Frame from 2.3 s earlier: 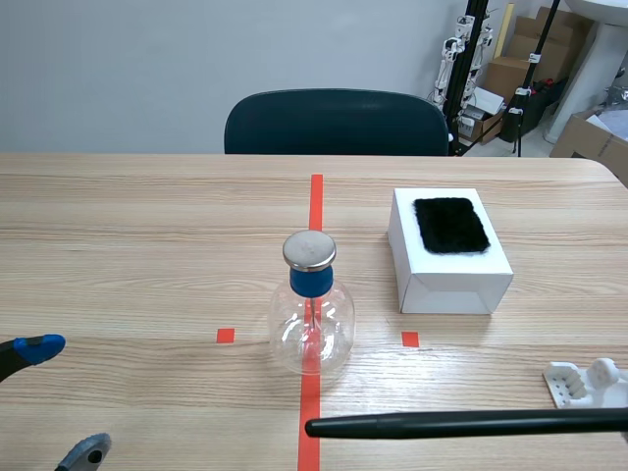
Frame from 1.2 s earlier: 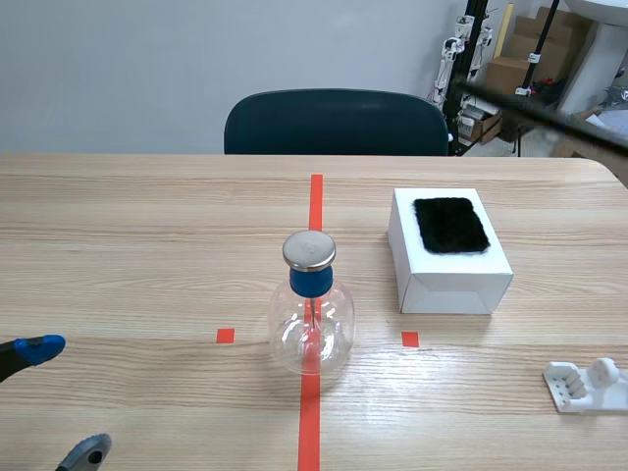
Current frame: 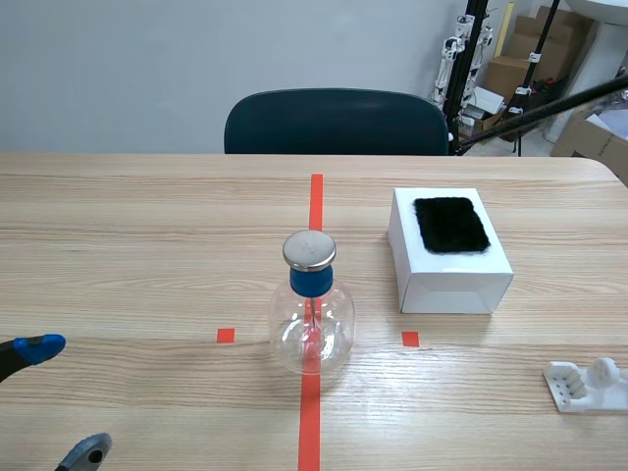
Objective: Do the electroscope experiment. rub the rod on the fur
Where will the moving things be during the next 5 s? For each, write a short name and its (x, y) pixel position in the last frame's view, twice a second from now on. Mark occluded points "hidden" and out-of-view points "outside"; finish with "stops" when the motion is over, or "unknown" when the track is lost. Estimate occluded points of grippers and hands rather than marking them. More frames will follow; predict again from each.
black rod: (573, 101) (567, 130) (575, 133) (580, 111) (571, 102) (551, 143) (532, 184) (556, 190) (548, 186) (552, 197) (552, 206)
robot's right gripper: outside outside outside outside outside (626, 137) (613, 155) outside outside (618, 166) outside

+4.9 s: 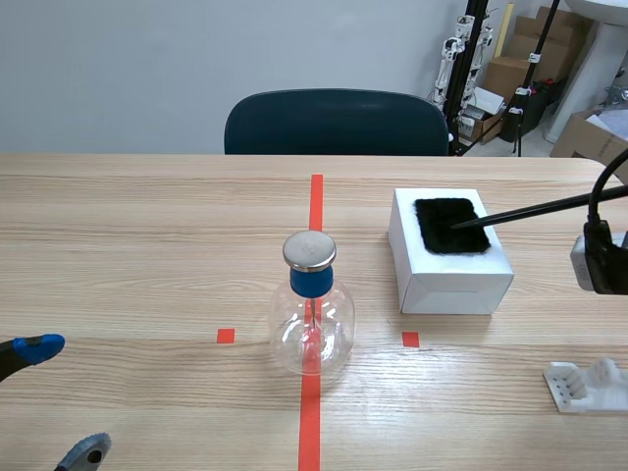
black rod: (554, 206) (544, 203) (540, 202) (545, 201) (556, 198) (555, 199) (554, 199) (543, 201) (536, 202) stops

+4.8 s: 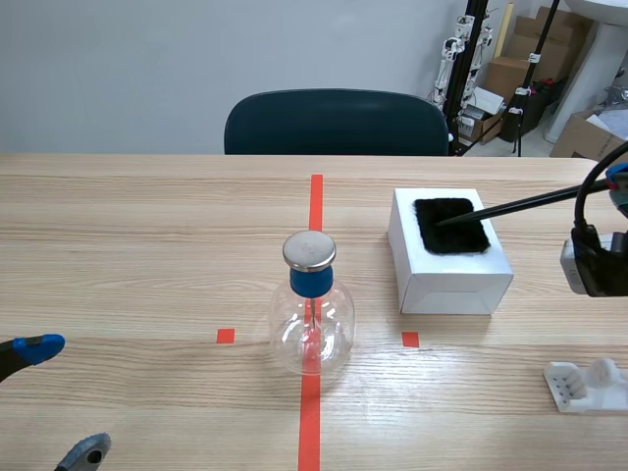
black rod: (534, 202) (541, 201) (556, 199) (566, 166) (555, 147) (508, 214) (434, 269) (381, 314) (365, 333) (355, 332) (344, 331)
robot's right gripper: (620, 178) (616, 180) (609, 183) outside outside outside (605, 316) (578, 329) (575, 331) (563, 324) (554, 330)

